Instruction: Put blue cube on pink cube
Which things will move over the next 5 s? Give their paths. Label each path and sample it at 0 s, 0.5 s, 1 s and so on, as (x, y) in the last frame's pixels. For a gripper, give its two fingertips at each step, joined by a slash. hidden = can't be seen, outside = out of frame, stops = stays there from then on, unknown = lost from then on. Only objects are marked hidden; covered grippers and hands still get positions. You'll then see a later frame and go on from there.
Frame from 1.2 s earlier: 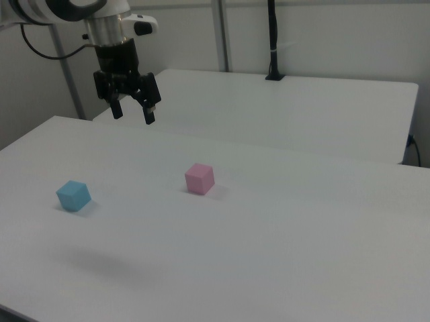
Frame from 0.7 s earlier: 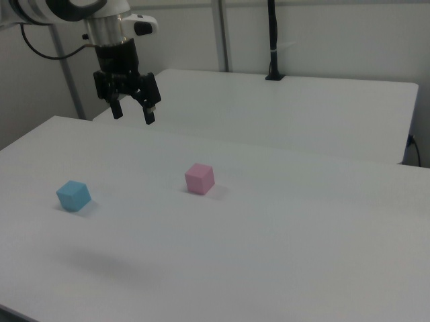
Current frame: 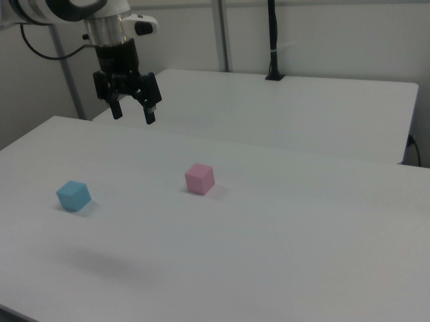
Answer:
blue cube: (74, 196) (74, 196) (74, 196) (74, 196) (74, 196) (74, 196) (74, 196) (72, 191) (65, 174) (60, 157) (74, 130)
gripper: (151, 123)/(121, 119) (128, 117)/(97, 114) (83, 113)/(55, 110) (60, 116)/(36, 111) (65, 140)/(43, 135) (75, 175)/(53, 170) (78, 190)/(57, 185) (83, 198)/(63, 193) (80, 197)/(66, 194) (63, 157)/(48, 154) (65, 124)/(49, 122)

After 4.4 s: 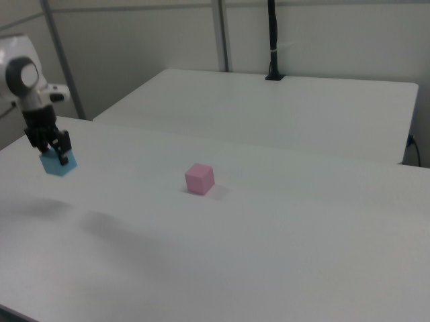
blue cube: (58, 160) (72, 134) (98, 123) (138, 129) (178, 135) (186, 144) (190, 153) (195, 161) stops
gripper: (66, 165)/(52, 162) (61, 124)/(45, 122) (126, 125)/(109, 122) (177, 135)/(159, 133) (187, 137)/(170, 135) (201, 160)/(185, 158) (203, 162)/(187, 160) (203, 165)/(187, 161) (205, 164)/(182, 159) (189, 125)/(165, 121) (142, 104)/(115, 99)

